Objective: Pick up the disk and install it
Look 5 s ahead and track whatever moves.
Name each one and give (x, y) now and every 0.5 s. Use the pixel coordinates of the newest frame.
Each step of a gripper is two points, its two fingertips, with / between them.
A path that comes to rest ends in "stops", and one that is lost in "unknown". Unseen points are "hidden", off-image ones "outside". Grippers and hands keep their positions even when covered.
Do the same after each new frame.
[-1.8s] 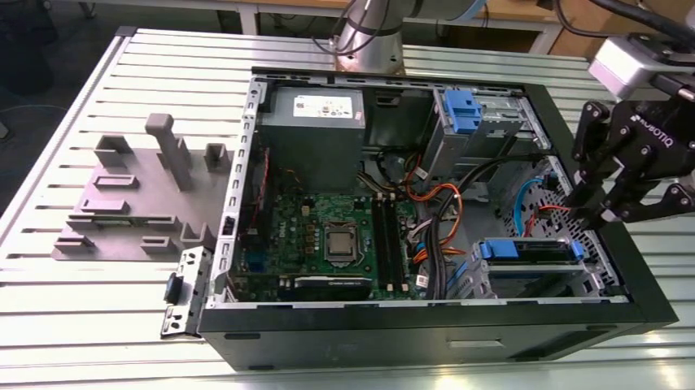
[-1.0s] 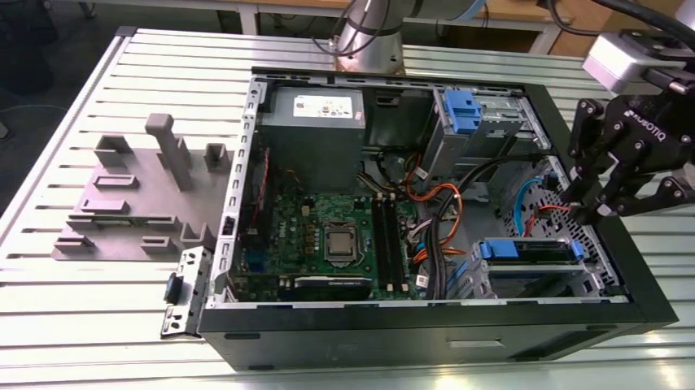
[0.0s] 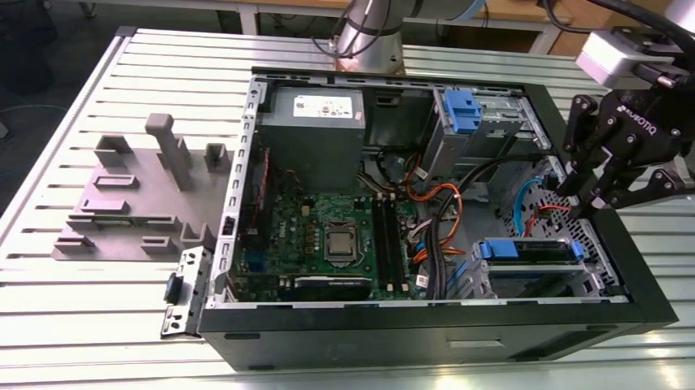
gripper: (566, 196)/(581, 215) (566, 196)/(580, 215) (565, 198)/(580, 217) (566, 197)/(580, 215) (567, 195)/(582, 213) (570, 200)/(586, 218) (570, 201)/(586, 218) (571, 202)/(587, 220) (575, 209)/(587, 221) stops

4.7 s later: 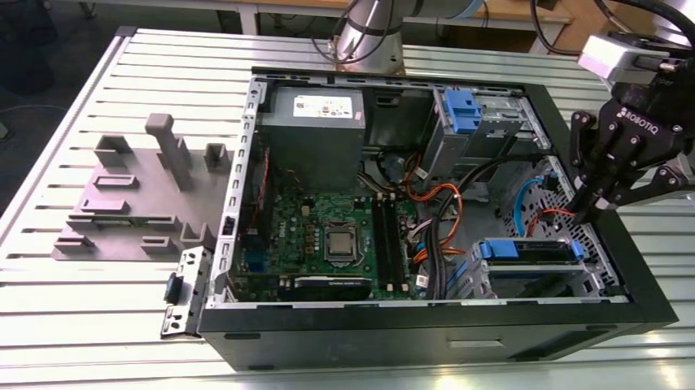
power connector with red wires: (576, 218) (575, 219) (575, 220) (572, 220) (568, 220) (560, 220) (557, 221) stops
gripper: (578, 213)/(586, 221) (576, 211)/(589, 224) (577, 212)/(589, 224) (580, 216)/(584, 220) (573, 216)/(577, 220) (565, 216)/(569, 220) (560, 216)/(564, 220) (559, 216)/(563, 221) (560, 219)/(564, 224) stops

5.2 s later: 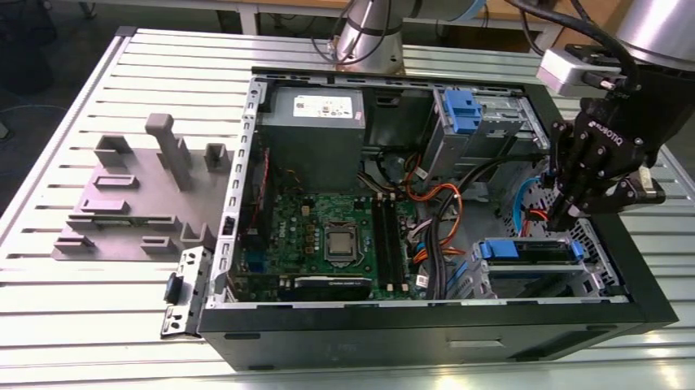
gripper: (557, 222)/(561, 226) (558, 226)/(561, 230) (555, 231)/(558, 235) stops

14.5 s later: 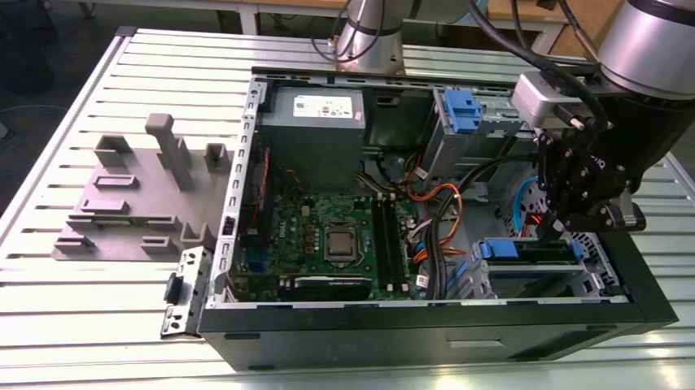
gripper: (547, 236)/(547, 237) (549, 234)/(549, 235) (553, 231)/(553, 231) (555, 227)/(555, 227) (553, 223)/(554, 224) (555, 218)/(555, 218) (555, 212)/(555, 212) (553, 205)/(553, 206) (552, 200)/(552, 200) (549, 194)/(550, 194) (552, 188)/(552, 189)

